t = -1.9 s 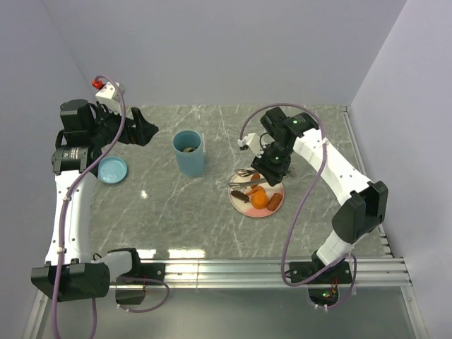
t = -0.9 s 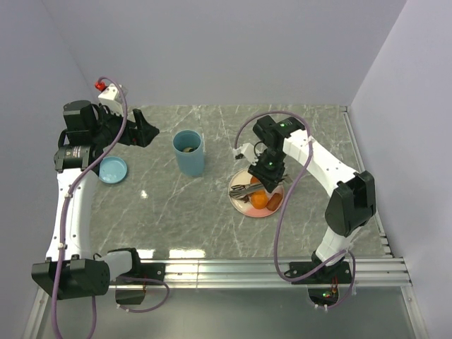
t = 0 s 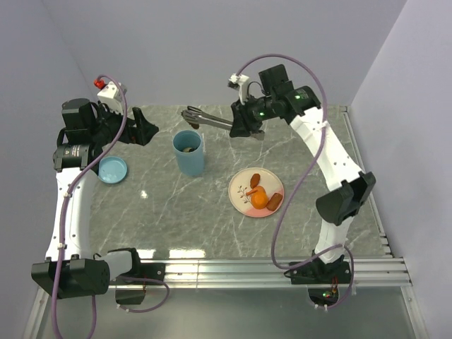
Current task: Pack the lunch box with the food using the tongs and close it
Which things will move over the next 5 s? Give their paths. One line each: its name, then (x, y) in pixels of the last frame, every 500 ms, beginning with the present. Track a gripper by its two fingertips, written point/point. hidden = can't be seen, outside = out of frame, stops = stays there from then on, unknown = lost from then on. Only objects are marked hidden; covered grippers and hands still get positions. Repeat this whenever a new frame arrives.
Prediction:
metal tongs: (221, 124) (213, 136) (210, 143) (223, 142) (261, 149) (294, 182) (288, 178) (280, 176) (272, 177) (267, 179) (264, 174)
dark spiky food piece: (191, 121) (186, 138) (186, 146) hidden hidden hidden hidden hidden hidden hidden hidden
small brown oval food piece: (255, 181) (255, 181) (255, 181) (255, 181) (255, 181) (255, 181) (254, 181) (253, 182) (249, 182) (248, 182) (244, 175)
robot's right gripper: (230, 135)/(233, 131) (219, 145)/(222, 142) (218, 154)/(223, 151) (221, 151)/(227, 145) (275, 166)/(282, 157) (303, 195)/(310, 187) (297, 185)/(303, 179) (287, 186)/(295, 181) (277, 186)/(284, 180) (274, 190)/(280, 183) (276, 189)/(281, 184)

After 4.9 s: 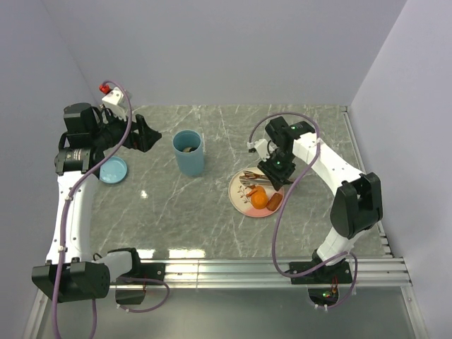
metal tongs: (266, 180) (257, 154) (231, 120) (215, 129) (238, 148) (273, 177) (285, 194) (287, 196) (288, 196) (285, 183) (253, 154)
small brown oval food piece: (249, 182) (232, 154) (200, 112) hidden hidden hidden hidden hidden hidden hidden hidden
round orange fruit: (259, 201) (259, 201) (259, 201) (259, 201) (259, 201) (259, 201) (259, 201) (259, 201) (259, 200) (251, 182) (218, 152)
robot's right gripper: (277, 189)/(281, 184) (268, 170)/(272, 165) (234, 130)/(238, 125) (219, 144)/(224, 136) (242, 155)/(247, 146) (286, 194)/(291, 185) (296, 204)/(301, 193) (297, 204)/(302, 194) (297, 205)/(301, 198) (293, 193)/(296, 186) (264, 148)/(267, 143)

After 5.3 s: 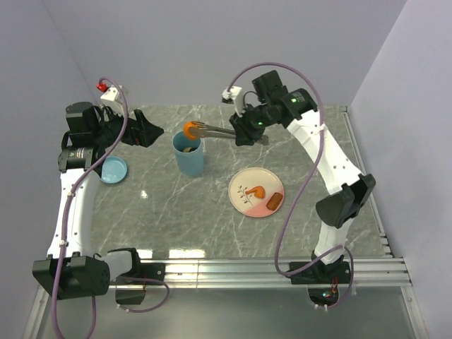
metal tongs: (228, 133) (220, 138) (218, 140) (270, 169) (281, 184) (282, 187) (280, 184) (270, 163) (243, 137) (220, 135) (219, 135)
round orange fruit: (192, 130) (187, 138) (186, 154) stops
orange toy chicken drumstick: (256, 192) (256, 192) (256, 192) (256, 192) (256, 192) (256, 192) (253, 188) (240, 164) (209, 133) (188, 136) (188, 145)
robot's right gripper: (237, 143)/(240, 138) (228, 149)/(232, 141) (226, 150)/(232, 141) (277, 177)/(283, 168) (292, 193)/(297, 184) (292, 195)/(297, 185) (292, 195)/(296, 188) (285, 177)/(289, 170) (247, 143)/(251, 136) (229, 144)/(233, 137) (224, 145)/(231, 135)

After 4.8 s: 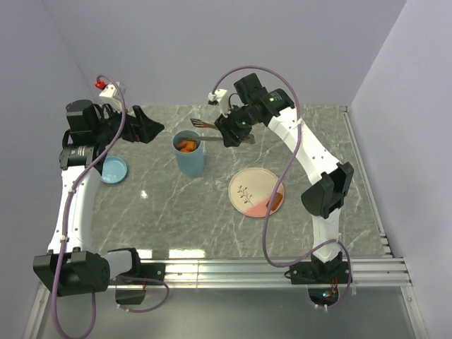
metal tongs: (218, 134) (234, 144) (283, 172) (302, 188) (305, 197) (298, 193) (291, 189) (290, 186) (293, 188) (292, 192) (283, 193)
reddish-brown meat block: (275, 201) (275, 201) (275, 201) (275, 201) (274, 201) (268, 198) (264, 196) (264, 196) (264, 196) (263, 197) (260, 201)
robot's left gripper: (144, 121)/(163, 125) (143, 123)/(163, 127) (144, 124)/(163, 130) (144, 125)/(163, 132) (144, 126)/(163, 133) (144, 126)/(164, 133) (145, 125)/(164, 132) (146, 129)/(165, 134) stops
robot's right gripper: (225, 146)/(231, 136) (238, 153)/(243, 143) (294, 188)/(299, 180) (312, 196)/(316, 187) (316, 205)/(318, 194) (311, 204)/(314, 194) (296, 189)/(300, 179) (298, 198)/(305, 192) (299, 196)/(306, 192) (299, 202)/(306, 200) (289, 201)/(295, 198)

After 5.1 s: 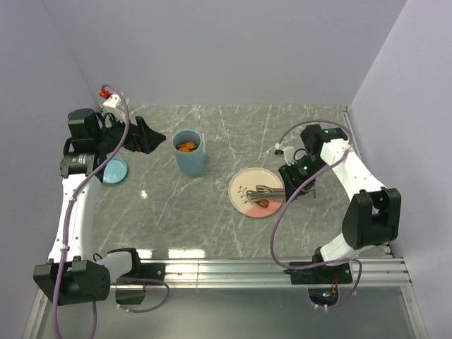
metal tongs: (281, 193) (281, 196) (281, 199) (276, 188) (253, 162) (215, 134) (212, 142) (211, 136) (211, 126) (214, 159) (229, 190)
reddish-brown meat block: (260, 201) (259, 201) (259, 200) (251, 187) (224, 159) (187, 132) (185, 142) (186, 148) stops
robot's left gripper: (146, 130)/(165, 136) (146, 130)/(165, 136) (146, 130)/(165, 136) (145, 130)/(165, 136) (146, 130)/(165, 135) (141, 127)/(161, 130) (138, 128)/(158, 130) (136, 126)/(156, 129) (109, 141)/(130, 139) (99, 161)/(117, 169) (105, 158)/(117, 171)
robot's right gripper: (288, 202)/(294, 198) (292, 207)/(298, 200) (290, 209)/(295, 201) (287, 201)/(291, 196) (262, 150)/(266, 144) (222, 139)/(226, 133) (221, 151)/(225, 146) (218, 150)/(224, 141) (221, 139)/(227, 129) (219, 146)/(228, 130) (236, 140)/(247, 123)

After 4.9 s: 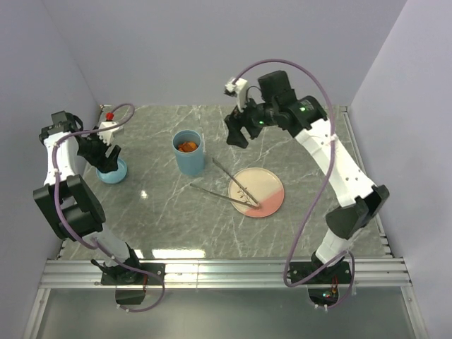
round blue lid: (112, 170) (112, 170) (111, 170) (115, 166) (129, 148) (146, 122) (157, 111) (170, 106) (175, 106) (177, 107) (175, 111)
robot's left gripper: (105, 156)/(117, 169) (109, 172)/(117, 185) (116, 175)/(121, 185) (121, 179)/(121, 180) (137, 152)/(137, 153) (153, 129)/(153, 129) (157, 110)/(157, 110) (169, 109)/(169, 109) (173, 113)/(173, 113) (177, 114)/(177, 115) (177, 107)/(177, 111)
robot's right gripper: (227, 141)/(238, 124) (263, 166)/(274, 154) (268, 171)/(279, 159) (267, 165)/(278, 155) (253, 139)/(265, 129) (225, 127)/(236, 116) (194, 123)/(199, 112) (184, 116)/(186, 102) (182, 119)/(185, 102) (181, 116)/(183, 106) (183, 110)/(183, 110)

